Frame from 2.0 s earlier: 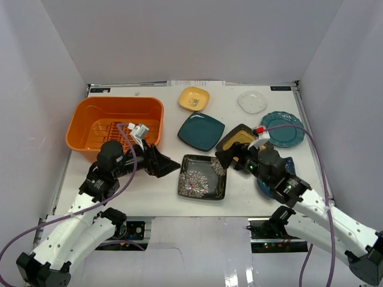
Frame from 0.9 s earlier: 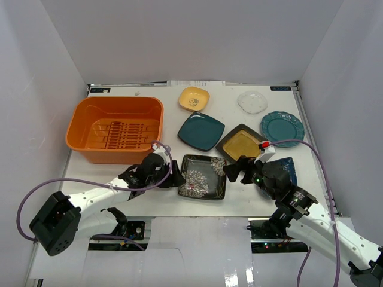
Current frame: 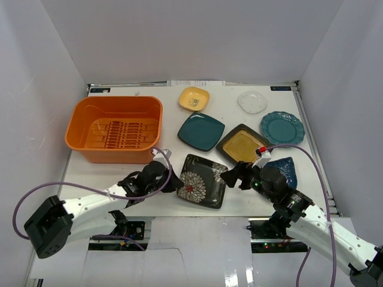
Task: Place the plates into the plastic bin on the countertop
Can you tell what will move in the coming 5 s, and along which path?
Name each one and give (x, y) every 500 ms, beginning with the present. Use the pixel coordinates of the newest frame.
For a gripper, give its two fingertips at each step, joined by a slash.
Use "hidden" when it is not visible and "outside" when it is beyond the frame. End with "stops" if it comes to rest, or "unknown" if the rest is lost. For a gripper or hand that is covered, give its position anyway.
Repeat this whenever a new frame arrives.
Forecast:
orange plastic bin: (114, 128) (114, 128) (114, 128) (114, 128) (114, 128) (111, 130) (118, 131) (122, 131) stops
black floral square plate: (202, 181) (198, 176) (193, 171) (161, 120) (130, 115) (125, 120) (138, 123) (128, 118) (123, 126) (122, 134) (120, 135)
robot's left gripper: (183, 183)/(183, 183) (174, 183)/(174, 183) (168, 175)/(176, 176) (105, 127)/(118, 134) (129, 132)/(147, 138) (131, 133)/(149, 140) (129, 134)/(147, 141) (124, 127)/(141, 134) (123, 127)/(140, 132) (121, 128)/(139, 131) (127, 130)/(145, 131)
robot's right gripper: (221, 175)/(235, 174) (211, 182)/(225, 182) (209, 169)/(209, 169) (176, 115)/(178, 115) (140, 108)/(141, 108) (133, 117)/(135, 117) (152, 123)/(154, 123) (137, 102)/(138, 102) (135, 125)/(136, 125) (125, 121)/(141, 122) (134, 108)/(151, 107)

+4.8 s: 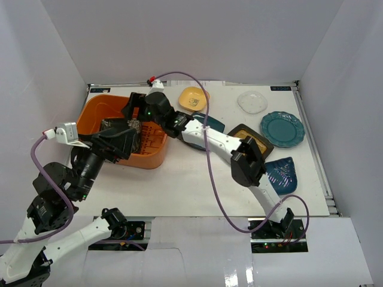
dark teal square plate: (201, 131) (201, 131) (201, 131) (201, 130) (200, 130) (190, 118) (169, 105) (122, 108) (126, 123) (130, 132) (133, 135)
robot's left gripper: (117, 127)/(135, 128) (151, 149)/(168, 153) (151, 155)/(168, 162) (150, 155)/(167, 162) (150, 155)/(166, 162) (140, 138)/(157, 145) (123, 128)/(140, 135) (116, 126)/(133, 133) (114, 127)/(132, 133) (117, 129)/(135, 135) (114, 131)/(134, 133)
robot's right gripper: (123, 110)/(140, 110) (201, 141)/(205, 142) (208, 155)/(216, 163) (206, 140)/(208, 147) (207, 141)/(207, 141) (208, 137)/(209, 138) (181, 111)/(182, 111) (137, 111)/(138, 111) (141, 127)/(141, 127) (138, 129)/(150, 132) (132, 120)/(150, 120)

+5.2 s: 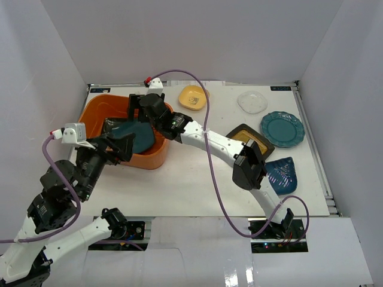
dark teal square plate: (133, 136) (133, 135) (133, 135) (133, 135) (133, 135) (132, 135) (127, 138) stops
mustard square plate with dark rim: (245, 148) (245, 148) (245, 148) (245, 148) (244, 148) (239, 151) (213, 173) (209, 169) (202, 164) (170, 134) (136, 119)
robot's left gripper: (113, 133)/(134, 133) (165, 143)/(182, 145) (205, 165)/(219, 162) (220, 164)/(232, 159) (229, 156)/(231, 154) (223, 157)/(224, 156) (194, 172)/(195, 172) (189, 165)/(189, 165) (183, 163)/(190, 161) (119, 113)/(138, 112) (113, 117)/(135, 118)
robot's right gripper: (128, 110)/(147, 109) (207, 109)/(211, 110) (251, 124)/(256, 126) (246, 131)/(250, 132) (244, 137)/(248, 138) (240, 142)/(244, 142) (224, 151)/(237, 151) (225, 170)/(235, 169) (225, 165)/(226, 165) (197, 130)/(198, 131) (149, 116)/(150, 117)

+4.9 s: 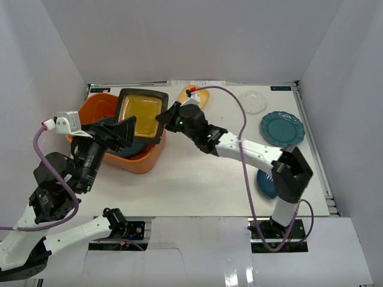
mustard square plate with dark rim: (141, 116) (121, 128) (123, 134) (124, 136) stops
blue shell-shaped plate: (277, 178) (277, 178) (277, 178) (277, 178) (277, 178) (277, 178) (278, 178) (279, 183) (231, 171) (154, 123) (130, 122)
robot's left gripper: (113, 116)/(135, 116) (97, 121)/(117, 121) (103, 123)/(124, 124) (103, 122)/(125, 124) (147, 129)/(165, 134) (222, 175)/(234, 179) (248, 186)/(261, 189) (264, 177)/(264, 177) (210, 170)/(210, 170) (135, 123)/(135, 123) (110, 131)/(110, 131)
robot's right gripper: (156, 117)/(157, 117) (133, 128)/(134, 128) (128, 126)/(141, 131) (126, 121)/(145, 122) (201, 107)/(202, 108) (277, 122)/(285, 128) (264, 116)/(272, 119) (256, 129)/(264, 131) (258, 128)/(266, 130) (260, 125)/(269, 126) (251, 135)/(259, 137)

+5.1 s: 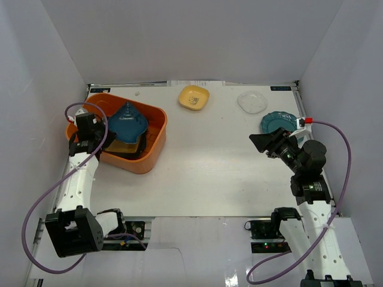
blue shell-shaped plate: (127, 123) (129, 131) (125, 132) (124, 133) stops
teal scalloped round plate: (282, 129) (282, 129) (282, 129) (282, 129) (282, 129) (282, 126) (279, 109) (183, 99) (123, 116) (126, 126) (125, 136)
robot's left gripper: (114, 134)/(114, 134) (111, 142)/(122, 129) (95, 134)/(109, 119) (154, 128)/(169, 129) (176, 151)/(186, 164) (171, 146)/(184, 159) (165, 133)/(179, 144) (132, 115)/(151, 123) (111, 121)/(130, 126) (110, 129)/(129, 132) (109, 130)/(129, 133)
robot's right gripper: (250, 135)/(258, 137) (249, 139)/(257, 142) (259, 145)/(269, 154) (286, 144)/(293, 159) (283, 142)/(284, 153) (282, 142)/(282, 143) (289, 132)/(289, 133) (201, 107)/(201, 107) (141, 116)/(142, 116) (137, 122)/(143, 123) (134, 116)/(150, 118)

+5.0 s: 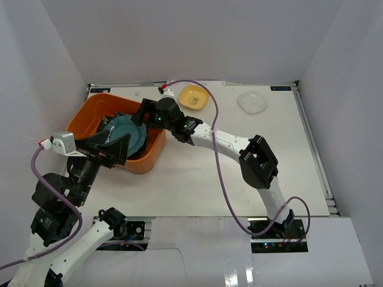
small yellow dish: (194, 97) (194, 97) (194, 97) (197, 100) (159, 92) (124, 126) (121, 131) (118, 133) stops
clear glass plate: (252, 102) (252, 102) (252, 102) (252, 102) (252, 102) (252, 102) (252, 102) (252, 102) (249, 101) (224, 87) (151, 100)
robot's left gripper: (109, 130)/(129, 133) (121, 135)/(140, 137) (133, 136)/(152, 138) (132, 136)/(152, 138) (124, 133)/(143, 136) (109, 131)/(128, 134) (109, 133)/(129, 134) (125, 135)/(144, 137) (132, 135)/(151, 137) (130, 134)/(150, 137) (108, 127)/(127, 131)
robot's right gripper: (133, 117)/(148, 120) (181, 89)/(190, 90) (201, 97)/(214, 100) (210, 104)/(211, 104) (182, 77)/(182, 77) (140, 117)/(140, 117) (141, 120)/(152, 115) (248, 93)/(259, 99) (257, 107)/(263, 112) (256, 104)/(256, 104) (167, 89)/(167, 89)

